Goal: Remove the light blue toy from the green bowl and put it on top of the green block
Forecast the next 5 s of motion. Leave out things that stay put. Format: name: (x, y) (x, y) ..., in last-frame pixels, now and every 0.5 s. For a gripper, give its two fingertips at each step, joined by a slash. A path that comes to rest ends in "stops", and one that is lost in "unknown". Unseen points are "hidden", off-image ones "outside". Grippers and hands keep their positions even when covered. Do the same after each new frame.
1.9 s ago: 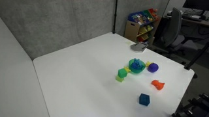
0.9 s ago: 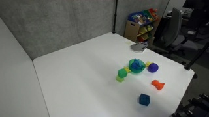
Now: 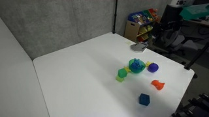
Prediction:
light blue toy: (137, 62) (137, 62) (137, 62) (137, 62) (137, 62) (137, 62) (138, 63) (138, 63) (138, 60) (133, 59) (127, 60)
gripper: (168, 39)/(155, 42) (158, 43)/(146, 47) (151, 49)/(141, 51) (148, 57)/(139, 60) (148, 59)/(139, 62) (148, 61)/(139, 64) (144, 61)/(135, 63) (141, 62)/(135, 63) (140, 61)/(137, 62) (137, 56)/(135, 56) (129, 59)/(127, 60)

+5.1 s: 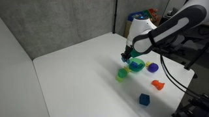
light blue toy: (126, 60) (124, 65) (125, 67) (126, 68) (126, 70) (131, 80) (136, 91) stops
green block: (122, 73) (122, 73) (122, 73) (122, 73) (122, 73) (124, 77) (126, 82) stops
gripper: (128, 60)/(126, 61) (125, 65)/(124, 66) (126, 67)/(124, 68) (127, 67)/(126, 68) (128, 68)/(126, 68) (131, 67)/(124, 70) (132, 64)/(123, 68) (133, 61)/(124, 65) (134, 66)/(125, 70) (136, 72)/(127, 76) (135, 76)/(125, 80)

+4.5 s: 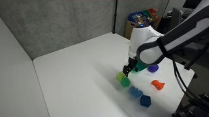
green block: (125, 82) (125, 82) (125, 82) (125, 82) (125, 82) (125, 79) (125, 74) (124, 70) (122, 70) stops
gripper: (136, 71)/(127, 76) (135, 76)/(126, 80) (132, 78)/(123, 82) (130, 77)/(121, 81) (127, 79)/(121, 81) (127, 77)/(121, 79) (127, 72)/(121, 73) (126, 67)/(121, 68) (124, 67)/(118, 69) (124, 63)/(115, 65) (127, 56)/(117, 58)

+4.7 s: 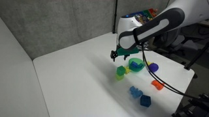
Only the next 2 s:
gripper: (124, 60)/(115, 61) (132, 54)/(122, 57) (147, 52)/(138, 55) (165, 42)/(155, 46) (181, 31)/(170, 35)

